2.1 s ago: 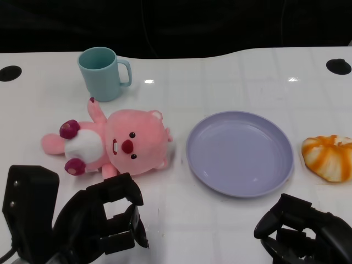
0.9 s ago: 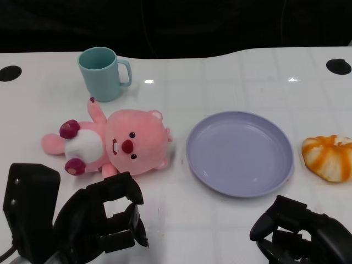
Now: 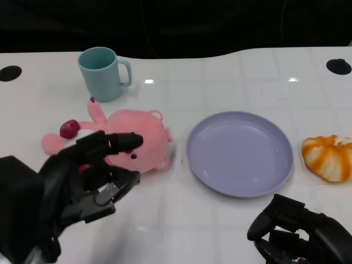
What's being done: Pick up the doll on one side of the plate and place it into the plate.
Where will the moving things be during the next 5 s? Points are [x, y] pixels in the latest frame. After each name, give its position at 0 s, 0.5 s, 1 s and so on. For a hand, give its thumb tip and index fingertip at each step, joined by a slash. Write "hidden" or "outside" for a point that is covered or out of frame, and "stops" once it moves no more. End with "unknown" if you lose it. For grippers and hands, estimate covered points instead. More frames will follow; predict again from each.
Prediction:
pink plush doll: [114, 142] [114, 142] [114, 142] [114, 142] [114, 141] [113, 139] [112, 137] [112, 139] [111, 140] [112, 142] [132, 135]
left robot hand: [138, 176]/[142, 140] [127, 167]/[126, 103] [106, 160]/[113, 86] [103, 167]/[109, 101] [103, 172]/[109, 111] [102, 170]/[107, 116] [100, 166]/[105, 121] [100, 166]/[104, 124] [100, 166]/[103, 127] [101, 168]/[105, 123] [121, 159]/[126, 112]

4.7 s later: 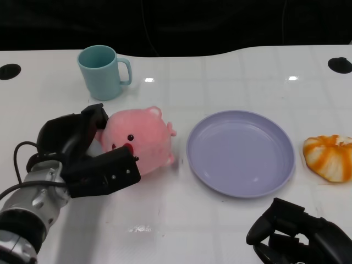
pink plush doll: [113, 143] [145, 129] [184, 120] [224, 122] [242, 134] [239, 147] stops
left robot hand: [102, 168]/[106, 122] [133, 154]/[139, 105] [172, 144]/[179, 94] [212, 146]/[220, 94] [228, 152]/[239, 105] [228, 156]/[242, 98] [222, 153]/[243, 76] [211, 160]/[223, 83] [195, 164]/[202, 111] [170, 218]/[178, 183] [155, 253]/[159, 216]
right robot hand: [255, 245]/[249, 242] [253, 247]/[247, 244] [251, 249]/[244, 246] [248, 252]/[241, 249] [245, 254]/[239, 251] [245, 254]/[239, 251] [249, 251]/[243, 248] [250, 250]/[244, 247] [250, 249]/[244, 245] [250, 248]/[244, 244] [255, 245]/[248, 242]

